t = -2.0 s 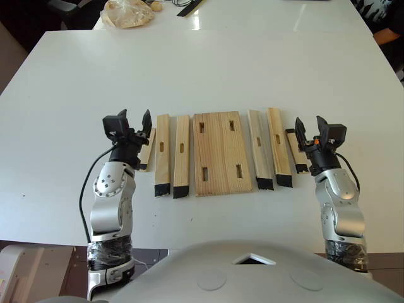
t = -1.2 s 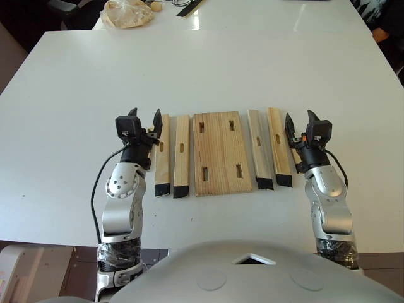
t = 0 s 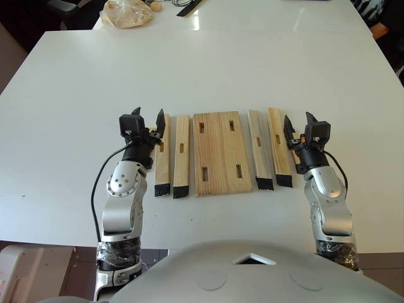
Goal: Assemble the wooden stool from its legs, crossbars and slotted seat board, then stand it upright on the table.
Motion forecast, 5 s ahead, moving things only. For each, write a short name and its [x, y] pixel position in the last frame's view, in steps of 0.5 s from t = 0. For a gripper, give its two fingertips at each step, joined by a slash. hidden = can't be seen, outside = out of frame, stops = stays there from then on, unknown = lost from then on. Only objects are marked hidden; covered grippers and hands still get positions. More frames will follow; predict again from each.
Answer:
short wooden crossbar with one black end: [147, 150] [147, 150] [147, 150] [143, 148] [144, 121] [194, 56] [253, 85] [261, 112] [266, 116] [281, 114] [298, 118]
left gripper: [140, 107]/[162, 109] [126, 131]/[146, 135] [130, 150]/[153, 156] [131, 152]/[146, 155] [134, 130]/[147, 132] [175, 74]/[190, 83] [226, 101]/[237, 116] [231, 123]/[241, 140] [215, 120]/[226, 137] [196, 118]/[209, 132] [186, 126]/[200, 138]
right gripper: [286, 114]/[306, 112] [292, 128]/[313, 127] [290, 124]/[311, 123] [288, 126]/[309, 124] [290, 118]/[312, 116] [292, 74]/[309, 64] [268, 86]/[273, 68] [261, 114]/[259, 98] [260, 118]/[259, 103] [274, 117]/[276, 103] [290, 122]/[293, 110]

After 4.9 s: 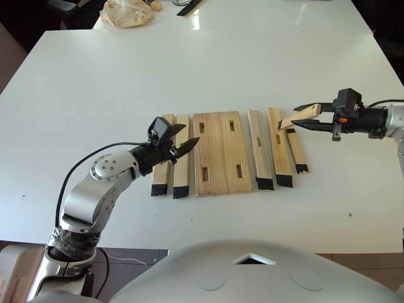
short wooden crossbar with one black end: [299, 117] [295, 120] [291, 123] [287, 125] [285, 128] [282, 129] [281, 128] [282, 126] [280, 123] [279, 120] [278, 118]
wooden leg with black tip: [279, 147] [277, 146] [276, 145] [275, 144] [275, 149] [274, 150] [275, 148] [275, 147] [275, 144] [275, 141] [274, 139]
left gripper: [186, 126]/[199, 138] [188, 129]/[202, 141] [191, 132]/[204, 144] [195, 136]/[207, 149] [200, 140]/[212, 153] [200, 140]/[212, 153] [199, 138]/[211, 151] [198, 138]/[211, 151] [198, 140]/[210, 153] [197, 141]/[210, 154] [195, 142]/[208, 154]
right gripper: [291, 121]/[294, 109] [287, 124]/[289, 113] [283, 128]/[284, 116] [280, 130]/[280, 118] [275, 139]/[275, 126] [284, 108]/[287, 89] [268, 45]/[274, 24] [257, 49]/[264, 29] [264, 97]/[270, 78] [272, 146]/[275, 126] [279, 158]/[285, 138]

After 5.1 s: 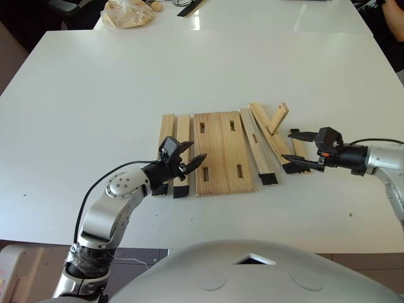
short wooden crossbar with one black end: [278, 118] [278, 118] [278, 118] [270, 80] [262, 42] [265, 32] [267, 43] [257, 61] [235, 115] [220, 148] [229, 160]
wooden leg with black tip: [274, 138] [274, 138] [274, 138] [253, 113] [233, 88] [218, 84] [209, 94] [200, 102] [183, 134] [176, 153] [185, 160]
left gripper: [194, 143]/[207, 153] [193, 143]/[206, 154] [194, 143]/[208, 155] [205, 119]/[218, 129] [215, 96]/[229, 104] [221, 82]/[235, 89] [221, 81]/[233, 91] [215, 91]/[225, 105] [200, 127]/[206, 144] [191, 148]/[195, 167] [201, 153]/[204, 174]
right gripper: [281, 155]/[288, 136] [274, 154]/[291, 141] [270, 157]/[287, 145] [269, 137]/[284, 124] [268, 117]/[281, 103] [267, 119]/[275, 104] [265, 130]/[267, 115] [261, 131]/[261, 117] [277, 116]/[277, 106] [287, 104]/[289, 97] [281, 108]/[285, 102]

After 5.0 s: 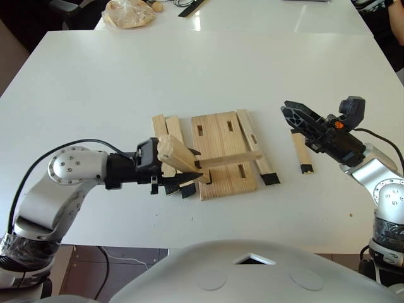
short wooden crossbar with one black end: [229, 160] [238, 165] [237, 162] [235, 158] [234, 154] stops
wooden leg with black tip: [165, 154] [165, 154] [165, 155] [165, 155] [165, 156] [154, 145] [157, 62] [204, 14] [255, 27] [277, 51] [286, 70]
slotted wooden seat board: [222, 155] [230, 155] [230, 151] [230, 148] stops
wooden leg with black tip: [185, 160] [194, 162] [193, 158] [192, 154] [191, 150] stops
left gripper: [201, 153]/[204, 174] [211, 156]/[212, 176] [192, 163]/[199, 179] [172, 170]/[185, 181] [152, 177]/[172, 184] [140, 161]/[156, 166] [137, 90]/[156, 97] [167, 51]/[188, 68] [198, 65]/[217, 92] [203, 91]/[216, 120] [205, 107]/[215, 137]
right gripper: [281, 108]/[285, 102] [280, 102]/[284, 97] [286, 108]/[291, 103] [291, 114]/[298, 110] [296, 121]/[304, 117] [295, 121]/[303, 117] [309, 104]/[316, 100] [314, 74]/[314, 62] [306, 61]/[302, 42] [297, 75]/[301, 57] [282, 88]/[278, 65]

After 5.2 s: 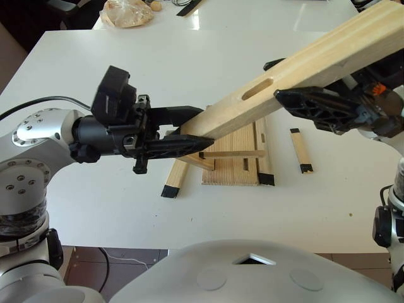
short wooden crossbar with one black end: [234, 154] [234, 149] [240, 136] [240, 136] [240, 136] [240, 136] [242, 136] [245, 135] [248, 138] [244, 141] [238, 142]
wooden leg with black tip: [287, 76] [295, 66] [313, 54] [313, 95] [298, 124] [295, 132] [297, 132] [300, 132] [301, 137] [295, 138] [285, 135]
slotted wooden seat board: [230, 145] [232, 143] [239, 133] [239, 133] [239, 133] [239, 133] [240, 133] [241, 133] [244, 135] [240, 137] [233, 138]
pale wooden leg with black tip: [263, 146] [264, 146] [269, 145] [269, 145] [269, 145] [269, 145] [270, 145] [272, 146] stops
wooden leg with black tip: [191, 150] [192, 143] [199, 126] [199, 126] [199, 126] [199, 126] [202, 126] [206, 125] [209, 128] [204, 133] [198, 136]
left gripper: [205, 111]/[215, 141] [207, 92]/[215, 120] [185, 44]/[201, 65] [142, 62]/[161, 76] [177, 107]/[192, 128] [186, 124]/[199, 146] [185, 130]/[197, 150] [184, 130]/[196, 150] [184, 130]/[196, 150] [189, 130]/[202, 151] [191, 131]/[204, 151]
right gripper: [275, 93]/[263, 66] [283, 82]/[275, 57] [300, 59]/[303, 41] [295, 105]/[301, 87] [282, 136]/[286, 116] [280, 145]/[283, 124] [282, 145]/[285, 124] [286, 145]/[288, 124] [286, 149]/[288, 129] [280, 151]/[281, 131] [271, 149]/[270, 129]

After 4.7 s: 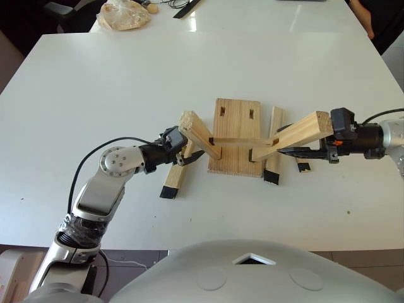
short wooden crossbar with one black end: [241, 142] [236, 142] [234, 140] [234, 137] [234, 134] [235, 128] [235, 125] [235, 123] [235, 121] [234, 124] [232, 129]
wooden leg with black tip: [292, 137] [281, 134] [275, 132] [275, 129] [275, 126] [275, 117] [275, 113] [275, 111] [275, 110] [273, 118] [269, 133]
slotted wooden seat board: [236, 137] [231, 138] [228, 138] [228, 136] [228, 134] [226, 129] [225, 127] [226, 125] [226, 124] [229, 126] [234, 130]
wooden leg with black tip: [200, 136] [197, 137] [195, 136] [195, 133] [196, 129] [198, 126] [199, 124] [199, 122] [199, 119] [198, 117] [196, 112]
left gripper: [192, 130]/[205, 151] [191, 131]/[204, 152] [187, 130]/[201, 152] [180, 127]/[195, 152] [172, 124]/[189, 152] [146, 55]/[181, 72] [158, 11]/[207, 16] [175, 0]/[223, 0] [160, 41]/[202, 47] [140, 96]/[182, 113] [151, 84]/[192, 104]
right gripper: [276, 150]/[277, 130] [268, 148]/[266, 129] [262, 146]/[260, 127] [262, 145]/[263, 125] [261, 145]/[265, 123] [290, 119]/[294, 93] [299, 44]/[313, 32] [279, 18]/[300, 10] [273, 54]/[294, 41] [276, 87]/[302, 79] [251, 104]/[275, 93]

